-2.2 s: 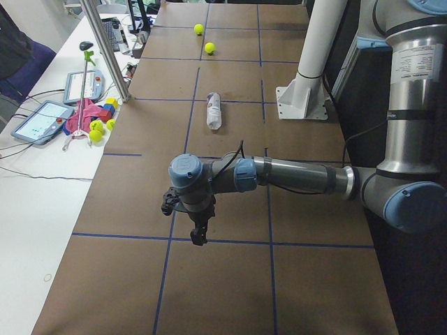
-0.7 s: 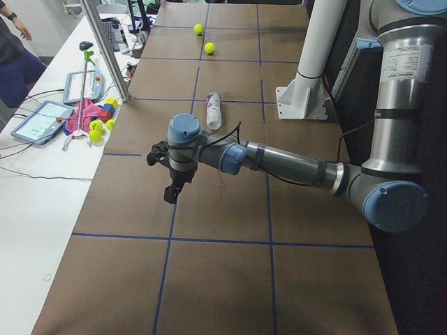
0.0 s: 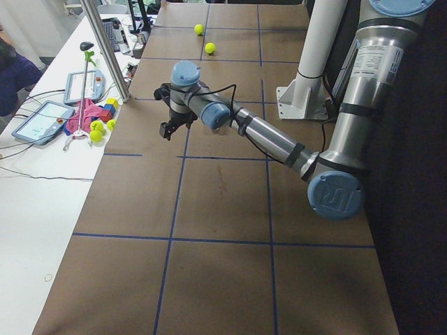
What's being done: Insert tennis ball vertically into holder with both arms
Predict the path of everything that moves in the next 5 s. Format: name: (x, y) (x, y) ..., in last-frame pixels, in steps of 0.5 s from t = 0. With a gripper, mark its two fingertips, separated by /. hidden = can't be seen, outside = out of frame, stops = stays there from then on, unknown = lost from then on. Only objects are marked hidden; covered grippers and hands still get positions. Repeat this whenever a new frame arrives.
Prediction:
robot's left gripper: (169, 139)/(187, 128) (182, 97)/(201, 92) (198, 78)/(216, 75) (199, 79)/(216, 76) (208, 87)/(224, 85) (206, 91)/(222, 91) (206, 94)/(222, 94) (206, 95)/(222, 95) (207, 96)/(222, 96) stops

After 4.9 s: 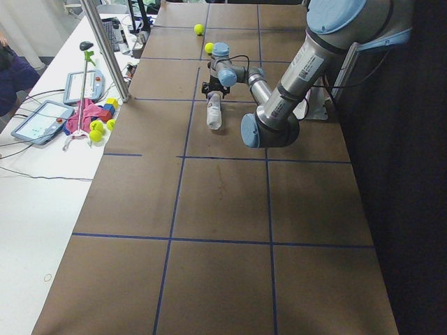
clear tennis ball can: (214, 111) (214, 111) (213, 106) (213, 100) (216, 87) (219, 71) (221, 60) (220, 62) (220, 70) (219, 80) (222, 82)
robot's left gripper: (207, 98)/(222, 99) (207, 102)/(222, 102) (207, 102)/(220, 103) (208, 95)/(219, 95) (208, 71)/(220, 72) (210, 54)/(221, 51) (212, 39)/(224, 36) (213, 41)/(226, 39) (211, 53)/(223, 52) (211, 66)/(223, 64) (219, 69)/(231, 66)

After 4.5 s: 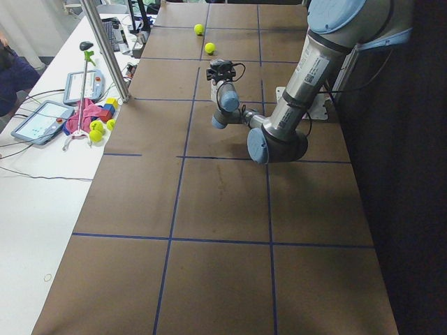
robot's right gripper: outside outside outside (208, 10)/(205, 5) (206, 22)/(204, 16) (207, 30)/(204, 23) (208, 36)/(205, 29) (209, 42)/(206, 35) (210, 48)/(206, 41) (210, 51)/(207, 44) (212, 53)/(208, 46)

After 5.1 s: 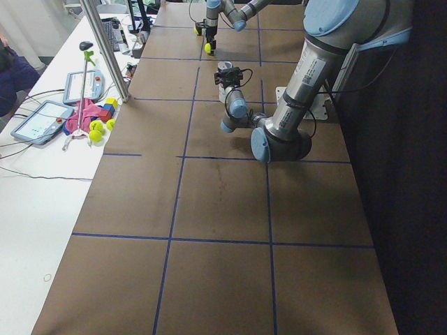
yellow tennis ball: (210, 48) (209, 46) (210, 42) (211, 38) (216, 42) (223, 48) (223, 51) (223, 54) (223, 56) (224, 59) (225, 62)
robot's right gripper: (212, 53)/(208, 46) (211, 52)/(208, 47) (213, 41)/(210, 37) (210, 41)/(210, 36) (216, 46)/(217, 42) (223, 54)/(224, 49) (221, 57)/(223, 52) (221, 59)/(223, 53) (223, 61)/(225, 53) (224, 60)/(226, 52) (215, 49)/(215, 41)

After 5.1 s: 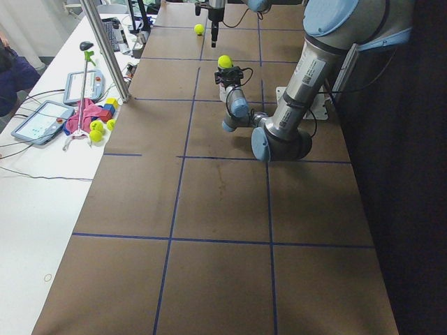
yellow tennis ball: (225, 62) (223, 62) (220, 61) (218, 61) stops
robot's left gripper: (219, 68)/(231, 65) (218, 68)/(230, 65) (217, 68)/(229, 65) (211, 66)/(223, 62) stops
robot's right gripper: (213, 47)/(213, 39) (197, 22)/(195, 15) (191, 15)/(187, 8) (183, 13)/(179, 8) (191, 14)/(186, 9) (199, 18)/(194, 12) (202, 25)/(196, 19) (204, 29)/(198, 23) stops

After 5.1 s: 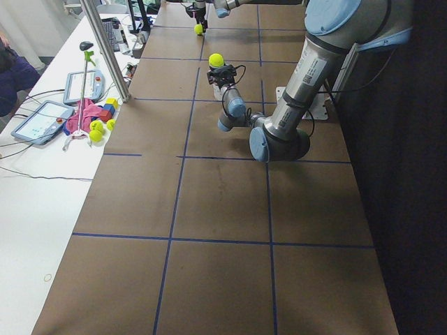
yellow tennis ball: (199, 29) (199, 29) (199, 29) (198, 29) (197, 26) (196, 15) (197, 9) (204, 12) (209, 21) (215, 30) (219, 37)
robot's right gripper: (204, 32)/(198, 26) (204, 32)/(198, 26) (204, 32)/(198, 26) (203, 32)/(199, 28) (200, 30)/(196, 26) (196, 21)/(192, 16) (200, 13)/(198, 8) (207, 17)/(206, 13) (216, 29)/(216, 25) (222, 38)/(222, 34) (220, 44)/(221, 39)

